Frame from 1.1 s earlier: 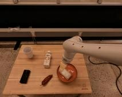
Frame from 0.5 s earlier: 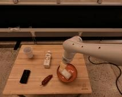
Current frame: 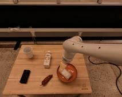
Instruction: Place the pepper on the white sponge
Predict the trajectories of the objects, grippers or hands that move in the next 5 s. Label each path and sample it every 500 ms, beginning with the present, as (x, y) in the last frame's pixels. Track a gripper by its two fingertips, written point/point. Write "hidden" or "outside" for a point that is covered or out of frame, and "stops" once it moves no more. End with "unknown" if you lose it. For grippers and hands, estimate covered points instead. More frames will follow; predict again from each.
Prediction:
dark red pepper: (47, 80) (47, 80) (47, 80) (47, 80) (47, 80) (47, 80) (47, 80) (48, 80) (49, 76) (54, 72) (63, 69)
robot's right gripper: (60, 71)/(67, 61) (60, 71)/(67, 61) (61, 71)/(67, 61) (58, 73)/(64, 61) (49, 78)/(49, 65) (47, 84)/(45, 71) (45, 87)/(44, 74) (46, 85)/(45, 77) (47, 80)/(47, 79) (50, 72)/(51, 71) (61, 69)/(61, 68)

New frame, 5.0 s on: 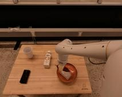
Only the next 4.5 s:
dark red pepper: (63, 69) (64, 70) (65, 71) (66, 72) (66, 72) (67, 71) stops
robot's right gripper: (61, 69)/(61, 68) (62, 71)/(63, 70) (63, 73)/(63, 72) (62, 76)/(65, 70) (62, 77)/(66, 69) (62, 77)/(66, 69) (62, 77)/(66, 68) (62, 76)/(66, 68) (64, 74)/(68, 65) (65, 71)/(70, 62)

